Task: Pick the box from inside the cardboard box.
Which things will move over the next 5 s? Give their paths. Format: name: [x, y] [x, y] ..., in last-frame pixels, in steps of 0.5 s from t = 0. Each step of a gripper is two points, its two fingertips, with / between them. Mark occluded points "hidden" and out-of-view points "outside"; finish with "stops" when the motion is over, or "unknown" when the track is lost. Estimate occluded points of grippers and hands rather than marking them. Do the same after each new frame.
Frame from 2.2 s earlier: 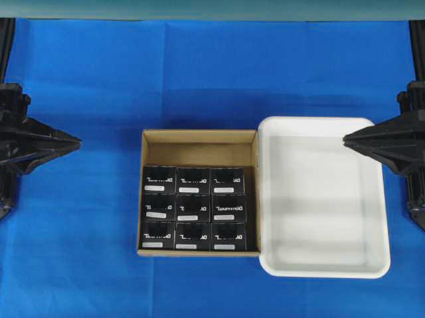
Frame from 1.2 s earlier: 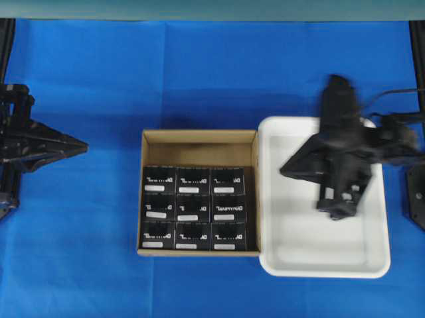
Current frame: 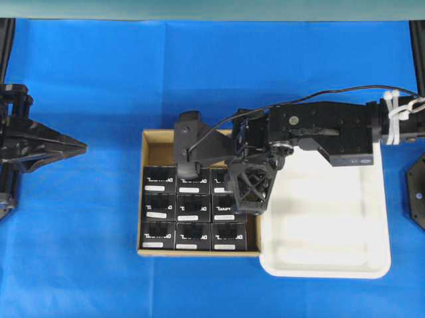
small black box with white label: [228, 180] [228, 180] [228, 180] [228, 175] [228, 169] [228, 165] [228, 166] [231, 154] [268, 136] [290, 138] [292, 144]
robot's right gripper: [229, 190]/[229, 168] [222, 198]/[223, 155] [222, 200]/[222, 158] [223, 192]/[223, 151] [224, 183]/[223, 143] [225, 189]/[224, 149] [224, 185]/[223, 156] [223, 172]/[222, 145] [267, 144]/[268, 115] [291, 157]/[292, 129] [290, 161]/[291, 134]

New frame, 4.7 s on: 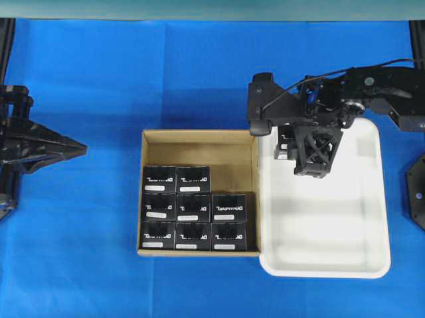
robot's right gripper: [290, 159]/[290, 132] [288, 161]/[289, 135] [284, 162]/[285, 137] [285, 163]/[285, 137] [284, 170]/[285, 130] [275, 159]/[280, 118] [279, 144]/[286, 99] [281, 154]/[285, 104] [289, 168]/[290, 114] stops

